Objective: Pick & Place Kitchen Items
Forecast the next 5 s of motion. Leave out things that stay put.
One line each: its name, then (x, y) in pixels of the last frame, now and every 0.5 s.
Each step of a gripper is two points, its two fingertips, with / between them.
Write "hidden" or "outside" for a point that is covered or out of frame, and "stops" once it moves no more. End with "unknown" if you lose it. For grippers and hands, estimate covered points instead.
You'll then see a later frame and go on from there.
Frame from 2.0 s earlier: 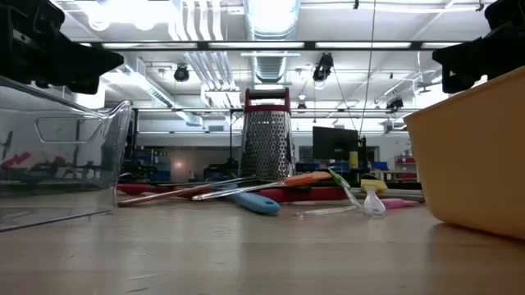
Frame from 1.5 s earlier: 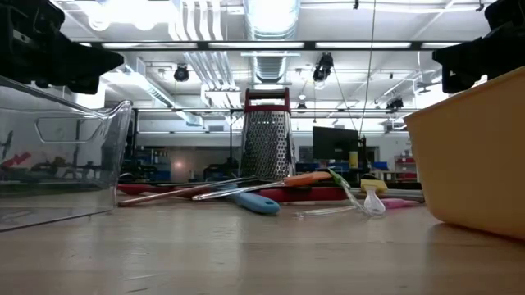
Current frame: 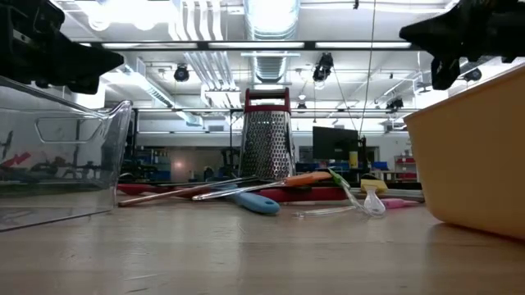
yellow spatula with clear handle: (373, 196) (373, 196) (373, 196) (373, 196) (373, 196) (376, 196) (381, 199) (381, 200) (384, 200) (375, 186) (348, 147)
robot's right gripper: (397, 33)/(397, 33) (368, 60)/(368, 60) (365, 97)/(366, 102) (370, 152)/(375, 164) (364, 174)/(368, 184) (369, 180)/(369, 189) (372, 182)/(372, 188) (374, 188)/(374, 192) (375, 185)/(375, 186) (365, 161)/(365, 161) (354, 96)/(354, 96)

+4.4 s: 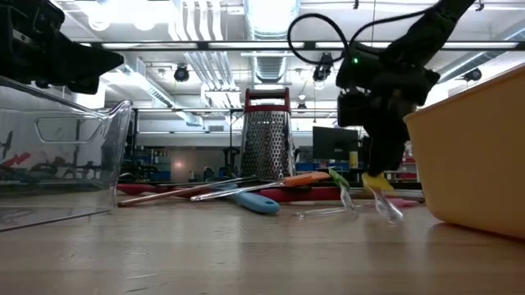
yellow spatula with clear handle: (381, 194) (349, 153) (348, 123) (361, 76) hidden hidden hidden hidden hidden hidden hidden
robot's right gripper: (370, 174)/(370, 174) (354, 104)/(354, 105) (357, 71)/(357, 71) (364, 36)/(364, 36) outside outside outside outside (475, 16)/(463, 52) (364, 88)/(358, 113) (336, 146)/(334, 159)

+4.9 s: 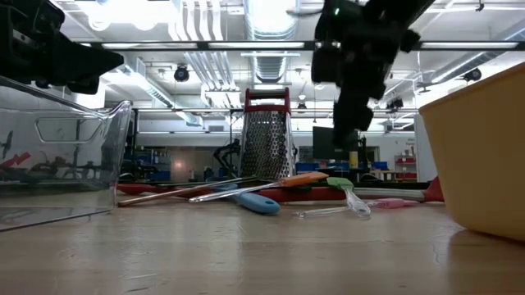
green spatula with clear handle: (350, 195) (350, 196) (339, 195) (342, 159) (346, 124) (385, 70) (459, 4) hidden hidden hidden hidden
yellow plastic bin: (482, 154) (482, 154) (482, 154) (482, 154) (482, 154) (482, 154) (481, 153) (479, 150) (477, 147) (471, 147) (459, 155)
robot's right gripper: (336, 127)/(333, 142) (340, 175)/(338, 185) (346, 185)/(342, 196) (340, 185)/(339, 187) (348, 143)/(348, 144) (392, 40)/(391, 42) outside outside outside outside outside

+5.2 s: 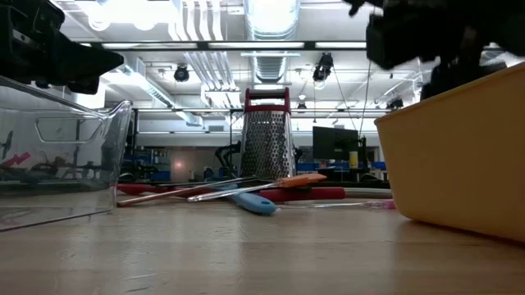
orange spatula with clear handle: (263, 187) (263, 187) (263, 187) (263, 187) (262, 187) (260, 188) (256, 188) (259, 177) (297, 123) (381, 79) (495, 44)
robot's right gripper: outside/(519, 93) (420, 32)/(408, 66) (332, 93)/(334, 109) (319, 122)/(325, 137) (309, 158)/(315, 169) (305, 178)/(314, 192) (303, 179)/(306, 185) (296, 154)/(296, 154) (320, 81)/(320, 82) outside outside

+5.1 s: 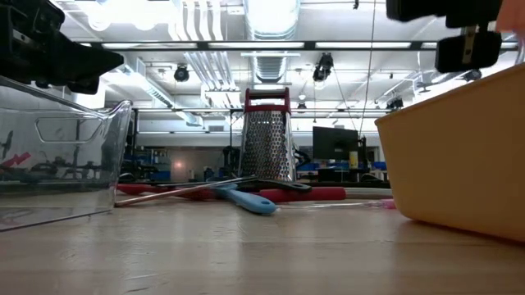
robot's right gripper: outside outside (471, 72)/(468, 83) (447, 59)/(443, 86) (451, 129)/(452, 134) (471, 157)/(474, 159) (449, 169)/(451, 172) (446, 169)/(446, 169) (381, 146)/(383, 154) (346, 169)/(345, 176) (351, 205)/(347, 206)

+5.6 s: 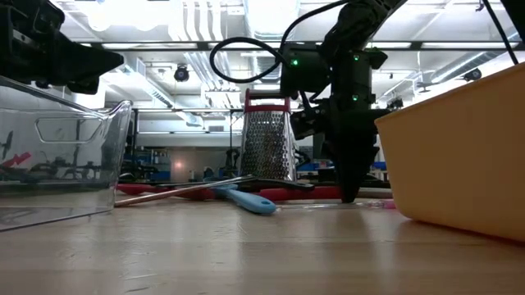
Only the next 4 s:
red and steel tongs: (354, 193) (365, 193) (370, 193) (373, 193) stops
black-handled utensil: (245, 184) (259, 184) (266, 184) (271, 184) stops
robot's right gripper: (348, 205)/(346, 205) (367, 204)/(364, 203) (368, 203)/(365, 203) (361, 178)/(354, 177) (321, 114)/(320, 115) (337, 50)/(337, 50) (362, 58)/(362, 58) (378, 55)/(378, 55) (381, 73)/(381, 73)

